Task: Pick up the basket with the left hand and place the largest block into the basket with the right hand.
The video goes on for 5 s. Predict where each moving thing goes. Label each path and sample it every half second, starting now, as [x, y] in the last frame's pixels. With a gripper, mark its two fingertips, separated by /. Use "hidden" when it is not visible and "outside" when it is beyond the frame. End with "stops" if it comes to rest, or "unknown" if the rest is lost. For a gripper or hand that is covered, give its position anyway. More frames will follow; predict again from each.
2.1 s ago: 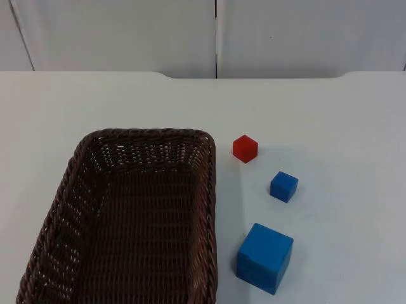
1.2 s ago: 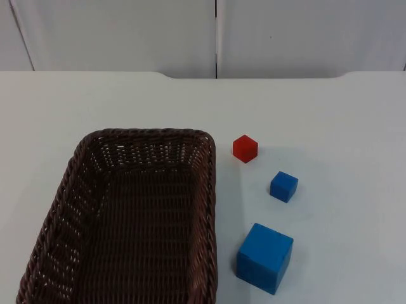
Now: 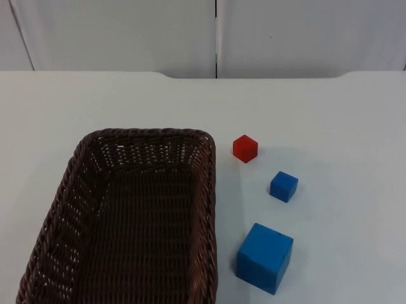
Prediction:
dark brown wicker basket: [126, 228] [126, 228] [126, 228] [126, 228] [126, 228] [126, 228] [126, 228] [121, 228] [118, 210] [119, 181] [93, 199]
robot's left gripper: outside outside/[30, 124] outside/[52, 145] [3, 176]/[67, 162] [27, 208]/[87, 195] [37, 245]/[95, 231] [42, 250]/[89, 239] [47, 250]/[81, 242] [65, 239]/[74, 237] [57, 190]/[66, 188] [23, 204]/[32, 202]

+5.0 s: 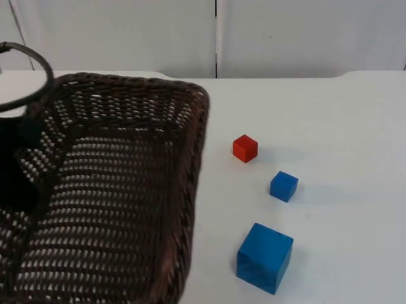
dark brown wicker basket: [93, 199] [76, 186] [79, 183] [81, 180] stops
robot's left gripper: [23, 204]/[32, 202] outside/[9, 195] [2, 196]/[12, 193] [8, 196]/[18, 192] stops
robot's right gripper: outside outside outside outside outside outside outside [332, 231]/[362, 176] [289, 259]/[323, 210] [271, 269]/[307, 223] [253, 289]/[286, 242]

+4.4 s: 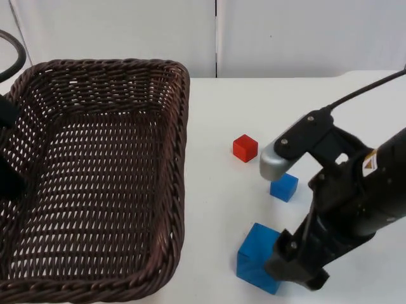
large blue cube: [265, 258] [265, 258] [265, 258] [271, 257] [291, 187] [331, 58] [331, 40] [327, 20] [279, 5] [155, 35] [114, 84]
robot's right gripper: [275, 268]/[311, 223] [254, 283]/[288, 236] [247, 290]/[280, 245] [258, 283]/[277, 259] [274, 215]/[292, 187] [322, 74]/[344, 45] [324, 58]/[348, 30] [321, 37]/[346, 10] [255, 10]/outside [115, 63]/[144, 45] [97, 111]/[123, 91]

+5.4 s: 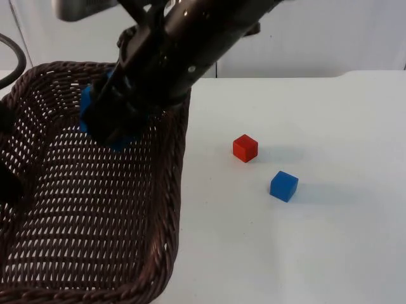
dark brown wicker basket: [79, 185] [80, 188] [80, 187] [80, 187] [80, 187] [80, 187] [80, 186] [87, 182] [106, 179] [121, 184] [120, 189]
large blue cube: [114, 111] [114, 148] [113, 146] [113, 145] [113, 145] [113, 145] [113, 145] [119, 142] [136, 144] [151, 156] [150, 162]
robot's left gripper: [5, 197]/[14, 194] [5, 197]/[14, 194] [5, 197]/[14, 194] [5, 197]/[14, 194] [5, 197]/[14, 194] [5, 197]/[14, 194] [5, 197]/[14, 194] [7, 193]/[16, 191] [52, 193]/[59, 190] [75, 198]/[82, 196] [74, 202]/[81, 200]
robot's right gripper: [96, 135]/[122, 116] [81, 156]/[124, 131] [96, 117]/[138, 87] [139, 24]/outside [197, 36]/[237, 5] [271, 68]/[303, 26] [355, 58]/[376, 10] [379, 43]/outside [372, 21]/outside [355, 69]/[381, 18] [352, 65]/[380, 14]

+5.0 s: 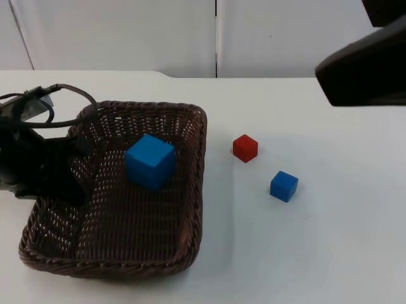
robot's left gripper: [74, 202]/[81, 200] [54, 190]/[100, 175] [14, 123]/[68, 112] outside/[40, 75] outside outside outside outside outside outside outside
robot's right gripper: [352, 65]/[380, 14] [349, 54]/[378, 5] outside outside [360, 7]/outside outside outside outside outside outside outside

